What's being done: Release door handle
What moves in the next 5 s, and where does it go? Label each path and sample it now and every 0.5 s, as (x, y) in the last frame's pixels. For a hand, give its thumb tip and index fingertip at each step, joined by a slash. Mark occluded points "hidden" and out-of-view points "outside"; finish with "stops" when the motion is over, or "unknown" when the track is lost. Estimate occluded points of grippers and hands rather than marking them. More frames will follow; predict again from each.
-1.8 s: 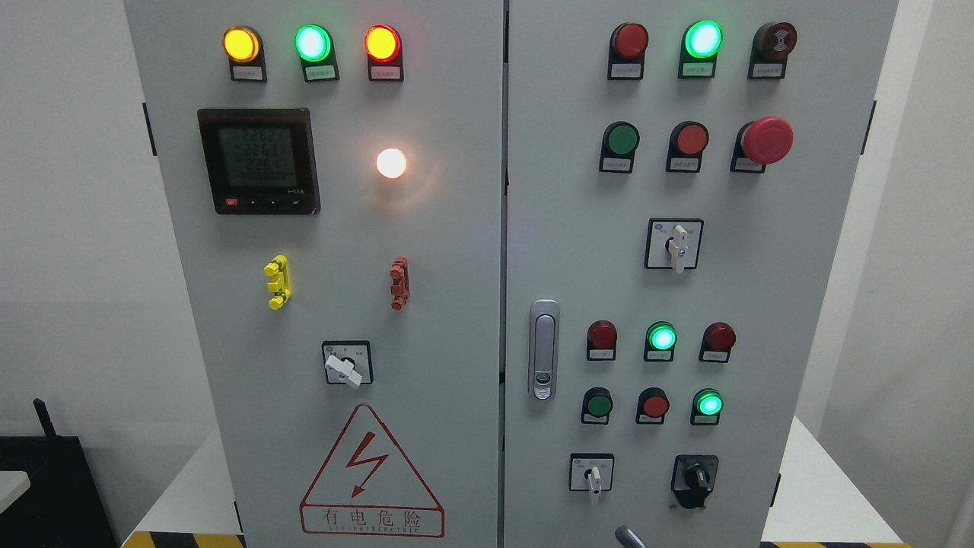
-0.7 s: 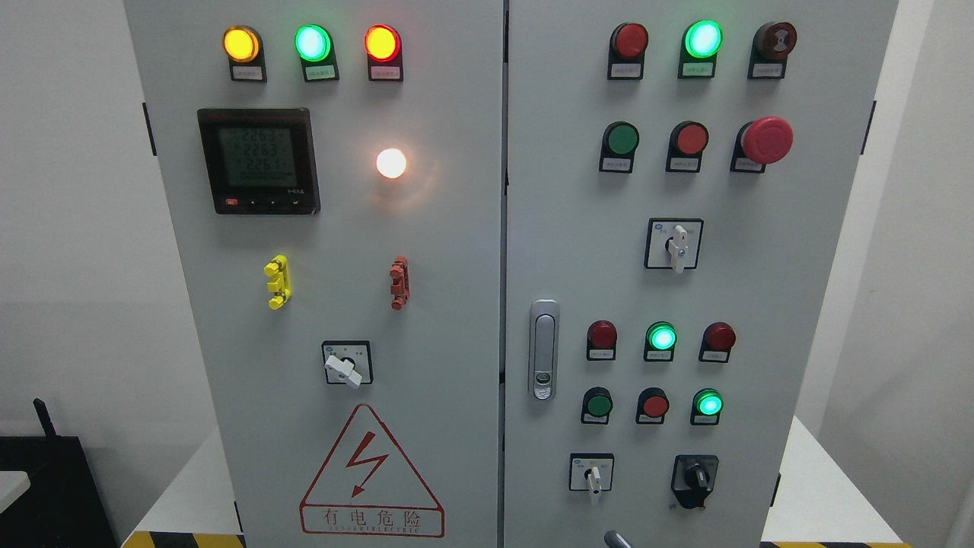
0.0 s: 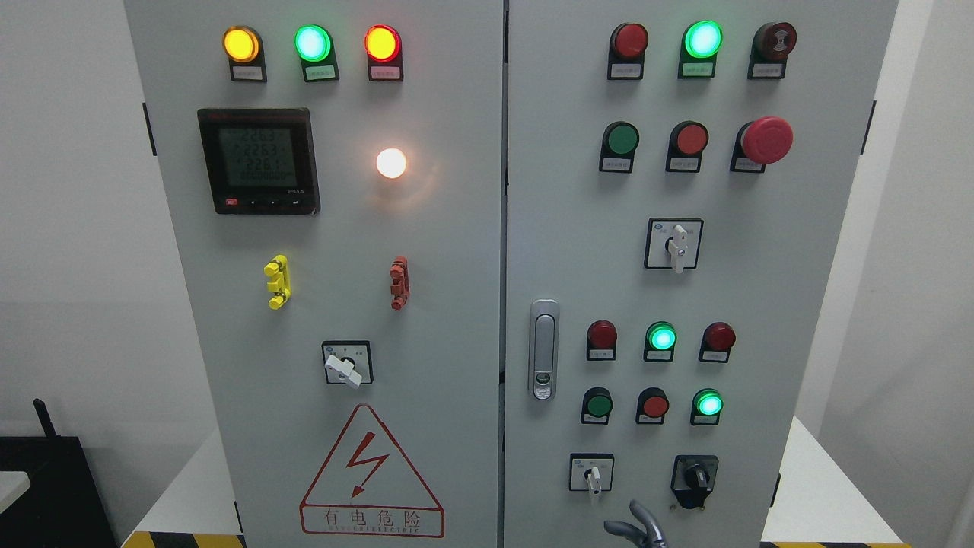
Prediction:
grey robot hand: (569, 546)/(606, 525) (529, 543)/(578, 468) (504, 520)/(549, 429) (497, 493)/(535, 408) (501, 481)/(537, 398) (502, 477)/(539, 394) (502, 470)/(539, 390) stops

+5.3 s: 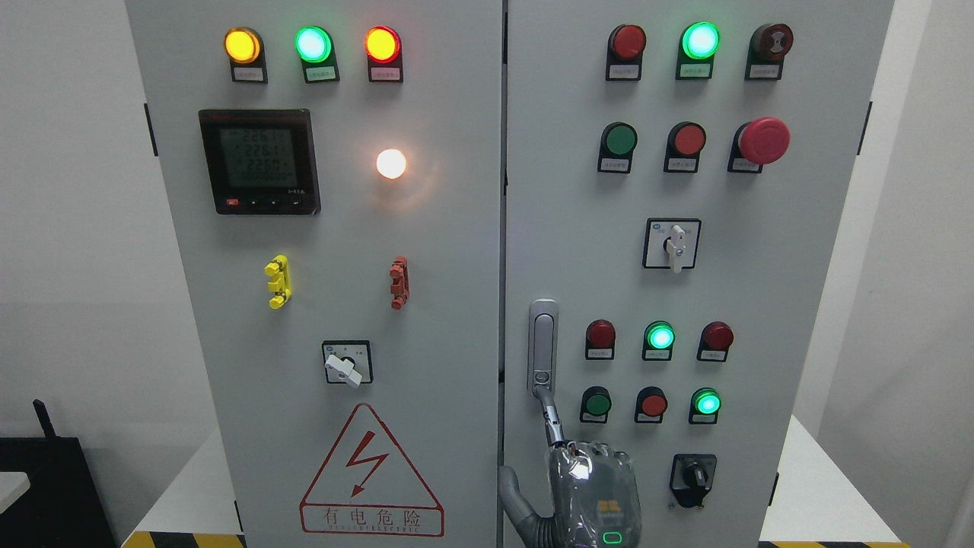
grey robot hand: (507, 469)/(542, 388) (507, 469)/(542, 388) (507, 472)/(542, 388) (507, 473)/(542, 390) (508, 472)/(543, 392) (507, 466)/(540, 396) (509, 466)/(536, 436) (515, 455)/(549, 467) (518, 420)/(562, 450) (519, 391)/(565, 425) (519, 380)/(565, 414)

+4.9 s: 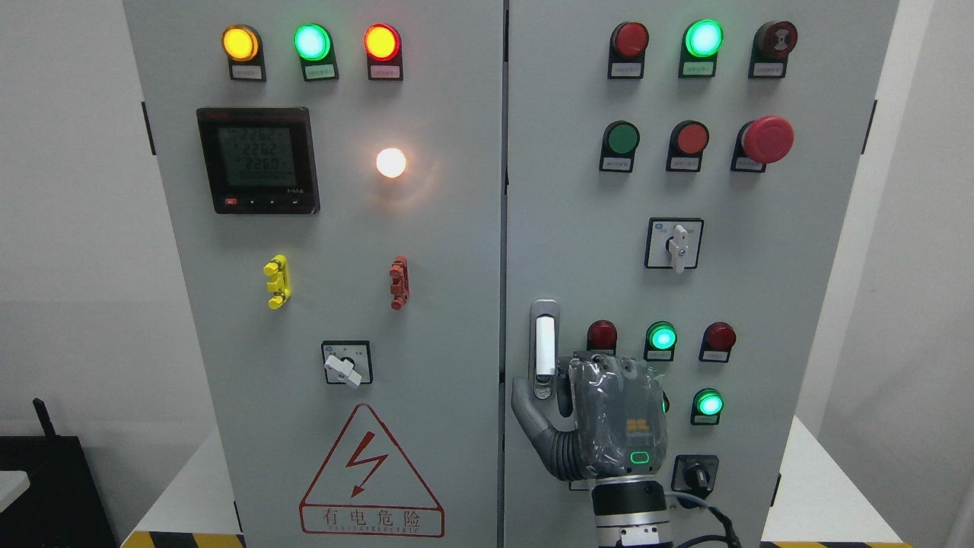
grey robot hand: (519, 381)/(565, 414) (521, 379)/(566, 411) (525, 376)/(568, 409) (528, 374)/(570, 409) (530, 372)/(573, 409) (534, 370)/(575, 409) (539, 368)/(581, 409) (544, 368)/(585, 409) (548, 367)/(589, 408) (553, 365)/(593, 408) (557, 363)/(596, 406)

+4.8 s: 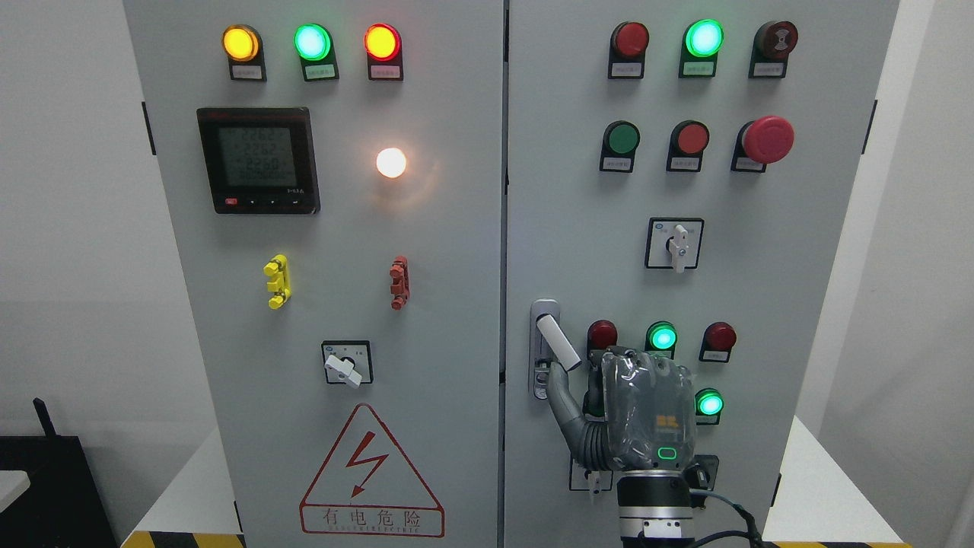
grey robot hand: (555, 364)/(595, 406) (560, 362)/(599, 405) (565, 360)/(604, 402) (571, 359)/(610, 399) (576, 357)/(615, 394) (579, 354)/(617, 390) (581, 352)/(619, 386) (584, 353)/(621, 387) (589, 370)/(625, 408) (595, 385)/(627, 420) (600, 407)/(626, 388)

